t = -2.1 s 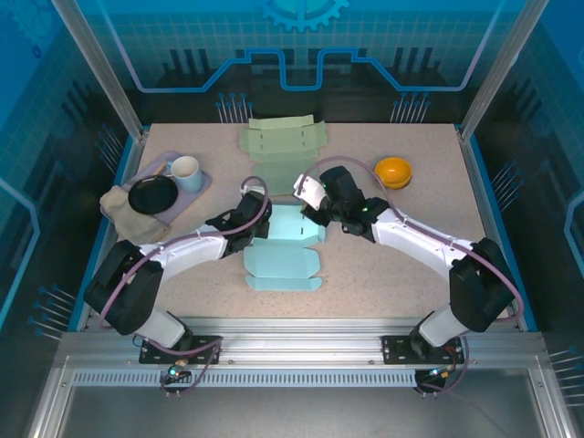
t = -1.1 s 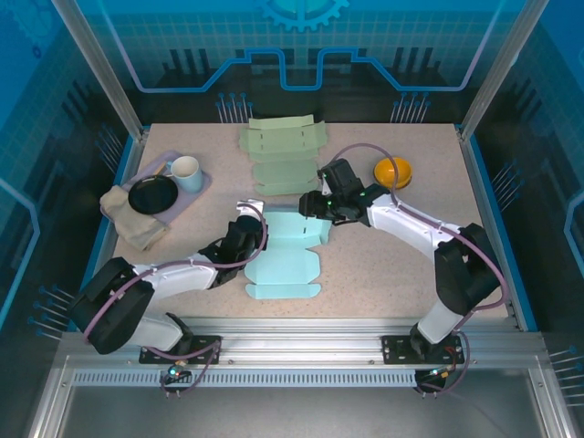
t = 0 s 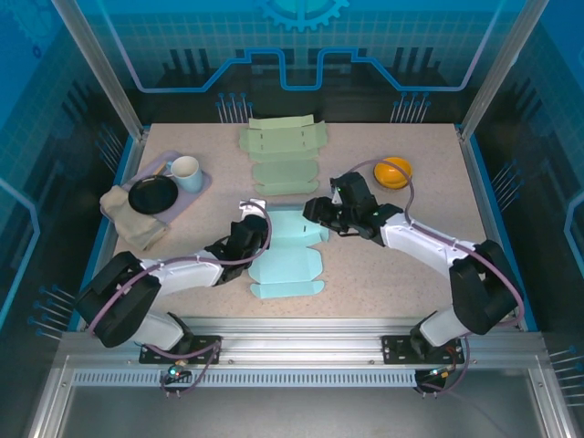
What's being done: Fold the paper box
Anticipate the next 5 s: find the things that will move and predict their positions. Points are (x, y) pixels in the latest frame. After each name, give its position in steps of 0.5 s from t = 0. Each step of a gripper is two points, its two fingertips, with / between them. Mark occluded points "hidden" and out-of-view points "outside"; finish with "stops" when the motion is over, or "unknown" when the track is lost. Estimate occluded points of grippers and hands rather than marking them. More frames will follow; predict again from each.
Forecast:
light blue paper box: (285, 250) (287, 249) (287, 247) (287, 247) (285, 247) (283, 248) (282, 248) (283, 246) (284, 243) (288, 240) (290, 238)
robot's right gripper: (306, 212)/(317, 217) (312, 232)/(324, 236) (310, 232)/(323, 236) (293, 235)/(304, 236) (334, 203)/(348, 199) (327, 225)/(334, 218) (312, 232)/(316, 224) (300, 224)/(307, 219) (304, 219)/(306, 217) (307, 211)/(308, 210) (306, 212)/(307, 211)

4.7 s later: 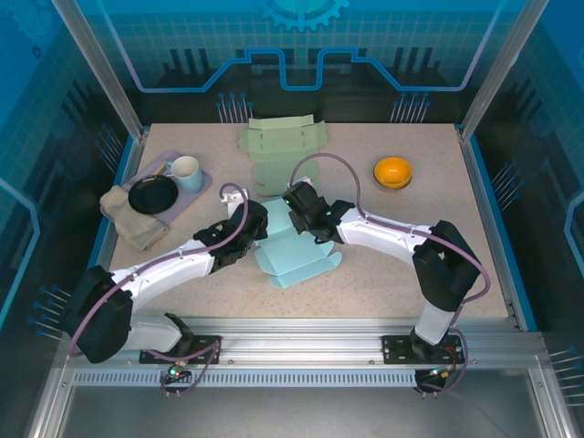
light blue paper box: (289, 240) (290, 237) (295, 246) (299, 250) (303, 253) (300, 256) (287, 261) (280, 262) (276, 260) stops
robot's left gripper: (250, 218)/(252, 217) (249, 219)/(251, 218) (265, 216)/(267, 216) (292, 217)/(294, 218) (295, 219)/(296, 220) (288, 219)/(298, 224) (277, 225)/(289, 233) (278, 222)/(297, 234) (265, 208)/(280, 215) (255, 216)/(268, 221) (263, 219)/(272, 222)
robot's right gripper: (307, 211)/(308, 210) (299, 217)/(308, 214) (319, 197)/(337, 192) (326, 216)/(343, 213) (323, 223)/(339, 218) (315, 229)/(331, 223) (313, 234)/(329, 227) (322, 233)/(339, 227) (322, 233)/(338, 226) (311, 241)/(325, 235) (301, 230)/(314, 225)

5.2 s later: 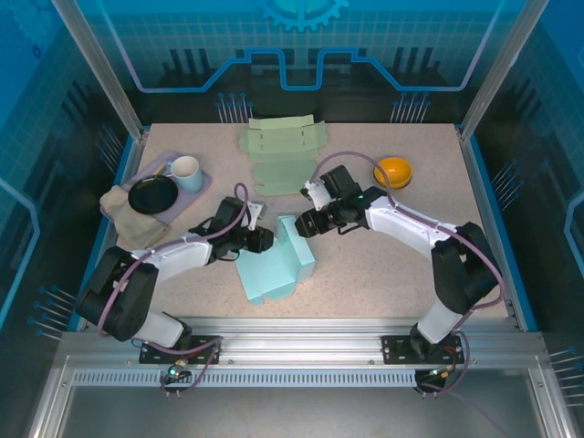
light blue paper box: (275, 259) (282, 258) (285, 257) (286, 261) (287, 272) (287, 278) (280, 276) (287, 271) (308, 266) (306, 258) (304, 249)
robot's left gripper: (264, 236)/(272, 238) (286, 237)/(294, 238) (257, 239)/(268, 240) (240, 253)/(252, 253) (250, 245)/(266, 249) (260, 241)/(276, 249) (277, 238)/(289, 248) (280, 239)/(287, 244) (282, 242)/(288, 245) (282, 232)/(284, 233) (276, 227)/(278, 227)
robot's right gripper: (298, 229)/(310, 224) (288, 221)/(295, 217) (289, 215)/(297, 209) (286, 224)/(291, 217) (293, 241)/(294, 233) (296, 245)/(297, 238) (297, 241)/(298, 235) (296, 236)/(298, 230) (297, 229)/(299, 223) (297, 227)/(299, 221) (291, 217)/(294, 211)

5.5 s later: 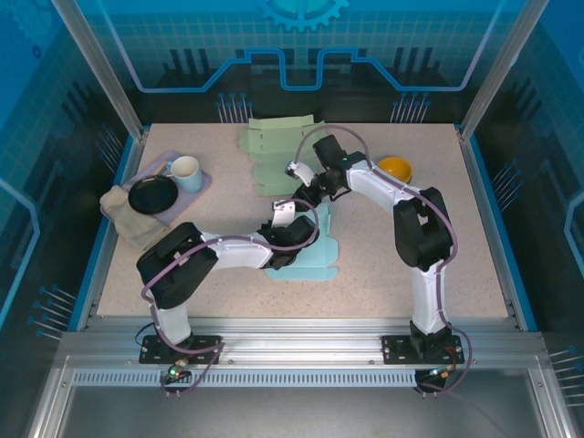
robot's left gripper: (273, 223)/(275, 223) (269, 222)/(277, 222) (255, 230)/(276, 233) (253, 236)/(272, 241) (266, 219)/(274, 221) (267, 216)/(268, 216) (256, 217)/(274, 218) (249, 232)/(268, 235) (244, 237)/(262, 239) (235, 236)/(254, 236) (223, 245)/(242, 243)
robot's right gripper: (290, 209)/(294, 204) (289, 206)/(294, 201) (287, 211)/(292, 206) (287, 211)/(292, 206) (286, 211)/(291, 206) (284, 206)/(289, 201) (283, 205)/(289, 200) (283, 205)/(289, 200) (283, 205)/(291, 199) (288, 207)/(298, 198) (299, 222)/(306, 207)

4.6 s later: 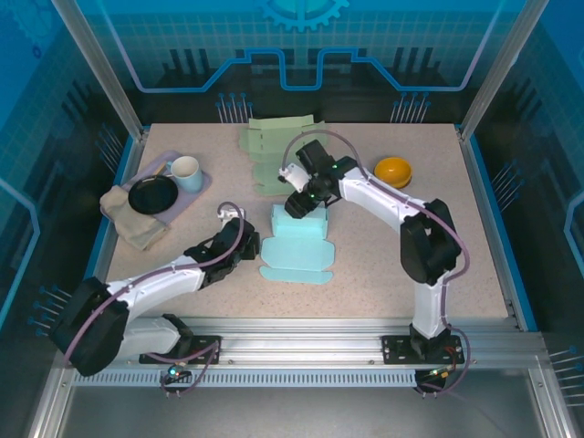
light blue paper box: (298, 243) (298, 243) (308, 217) (315, 195) (300, 208) (293, 212) (295, 220) (295, 244) (295, 249) stops
robot's left gripper: (233, 237)/(252, 236) (221, 247)/(241, 245) (221, 252)/(241, 250) (241, 232)/(263, 228) (251, 211)/(275, 201) (255, 210)/(278, 200) (268, 199)/(270, 199) (291, 222)/(291, 222) stops
robot's right gripper: (291, 211)/(300, 200) (299, 223)/(306, 208) (312, 194)/(323, 185) (337, 200)/(350, 201) (305, 232)/(318, 233) (313, 226)/(328, 225) (330, 207)/(346, 201) (336, 214)/(351, 205) (333, 233)/(343, 225) (322, 238)/(329, 229) (316, 238)/(322, 231)

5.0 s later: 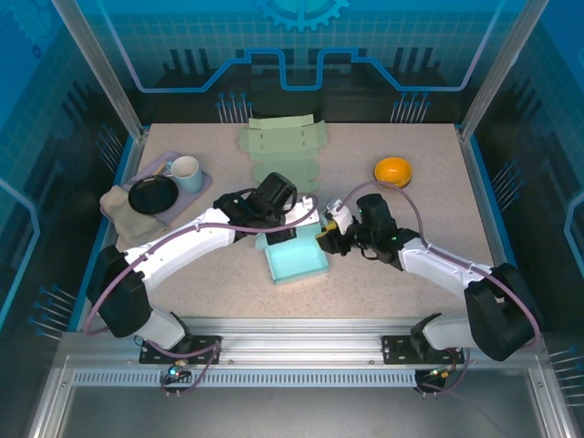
light blue paper box: (295, 249) (297, 245) (297, 226) (297, 229) (297, 231) (300, 227) (305, 231) (304, 237) (300, 242) (297, 247) (293, 243)
robot's left gripper: (292, 224)/(292, 224) (295, 226)/(295, 226) (252, 184)/(279, 192) (232, 192)/(254, 178) (237, 192)/(258, 176) (268, 201)/(289, 186) (275, 214)/(292, 196) (278, 226)/(289, 215) (273, 231)/(284, 221) (273, 231)/(284, 222) (264, 246)/(276, 238)
robot's right gripper: (316, 238)/(322, 231) (320, 224)/(321, 223) (329, 218)/(329, 218) (324, 220)/(332, 214) (329, 227)/(332, 225) (332, 220)/(332, 220) (330, 215)/(330, 214) (331, 227)/(331, 227) (326, 233)/(326, 233) (325, 235)/(325, 235) (322, 249)/(329, 252)

